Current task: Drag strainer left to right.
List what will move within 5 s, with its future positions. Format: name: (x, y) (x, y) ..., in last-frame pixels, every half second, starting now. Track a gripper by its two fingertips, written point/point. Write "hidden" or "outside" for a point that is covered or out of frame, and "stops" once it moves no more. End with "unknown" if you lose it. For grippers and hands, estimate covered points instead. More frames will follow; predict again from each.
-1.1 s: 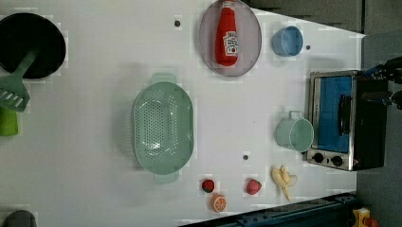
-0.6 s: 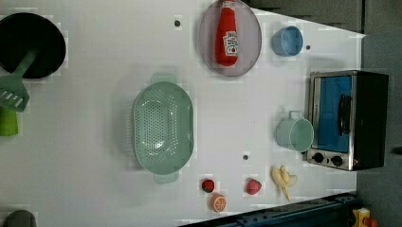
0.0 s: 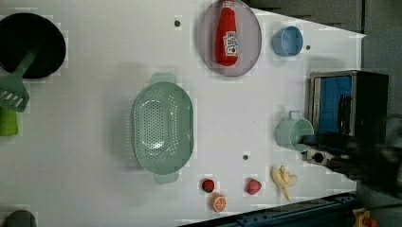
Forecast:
green oval strainer: (162, 128) (162, 128) (162, 128) (162, 128) (164, 130) (171, 131) (188, 130) (212, 129) (235, 128) (256, 127) (264, 126)
black robot gripper: (300, 140)/(322, 164) (216, 139)/(240, 166) (175, 130)/(186, 163) (170, 128)/(177, 159) (168, 127)/(173, 157) (178, 121)/(181, 151) (198, 116)/(199, 145) (219, 115)/(220, 143) (240, 115)/(241, 141) (259, 114)/(260, 140) (268, 114)/(269, 139)

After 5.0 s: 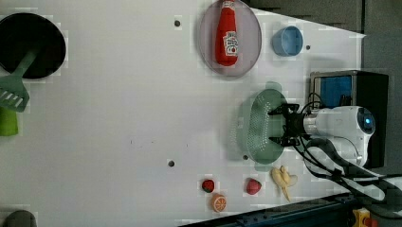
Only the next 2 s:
black robot gripper: (268, 113)/(269, 139) (268, 118)/(275, 143) (303, 108)/(313, 136) outside outside

